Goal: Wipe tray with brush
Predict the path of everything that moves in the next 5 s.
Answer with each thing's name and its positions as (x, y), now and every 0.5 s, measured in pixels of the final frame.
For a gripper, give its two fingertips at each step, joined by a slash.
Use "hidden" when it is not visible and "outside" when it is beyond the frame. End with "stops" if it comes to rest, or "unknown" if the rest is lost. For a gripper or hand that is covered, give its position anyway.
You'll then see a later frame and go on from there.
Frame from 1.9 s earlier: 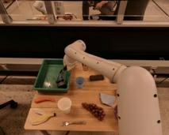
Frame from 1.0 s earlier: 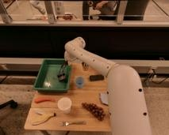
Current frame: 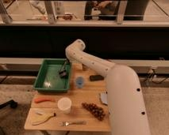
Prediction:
black brush: (63, 74) (64, 71) (64, 69) (60, 72) (54, 75) (50, 76) (48, 79) (50, 80) (54, 79) (60, 80) (62, 81)
robot's right gripper: (68, 58)/(67, 57) (69, 56)/(68, 56) (69, 54)/(68, 53) (65, 56)/(64, 55) (59, 60)/(59, 59) (55, 60)/(54, 60) (55, 62)/(54, 61) (54, 65)/(54, 64) (59, 63)/(59, 63) (63, 65)/(63, 64) (65, 65)/(65, 64)

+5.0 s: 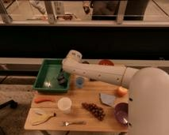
black brush: (62, 81) (62, 79) (62, 78) (61, 76) (60, 74) (60, 71) (60, 70) (58, 71) (52, 74) (49, 75) (49, 79)
robot's right gripper: (65, 65)/(65, 64) (67, 63)/(67, 62) (67, 62)/(67, 61) (67, 60)/(66, 59) (66, 59)/(65, 58) (65, 56)/(65, 55) (65, 55)/(65, 54) (64, 56)/(63, 55) (57, 58)/(56, 57) (55, 60)/(54, 59) (55, 64)/(54, 63)

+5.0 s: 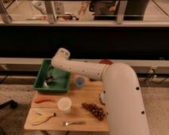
black brush: (49, 79) (51, 82) (54, 83) (59, 81) (60, 79) (59, 76) (59, 72) (58, 72) (54, 75) (47, 81) (47, 75)
robot's right gripper: (55, 64)/(54, 63) (56, 66)/(55, 65) (59, 67)/(58, 66) (65, 66)/(65, 65) (67, 63)/(66, 63) (65, 60)/(64, 60) (64, 56)/(63, 56) (65, 56)/(64, 56) (58, 59)/(58, 59) (52, 66)/(51, 65) (52, 62)/(51, 61)

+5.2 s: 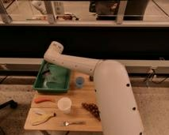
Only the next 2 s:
black brush: (46, 73) (45, 71) (51, 75) (50, 72) (49, 70)
robot's right gripper: (51, 57)/(50, 56) (50, 55)/(49, 54) (60, 62)/(53, 55) (64, 66)/(53, 54) (59, 67)/(48, 55)

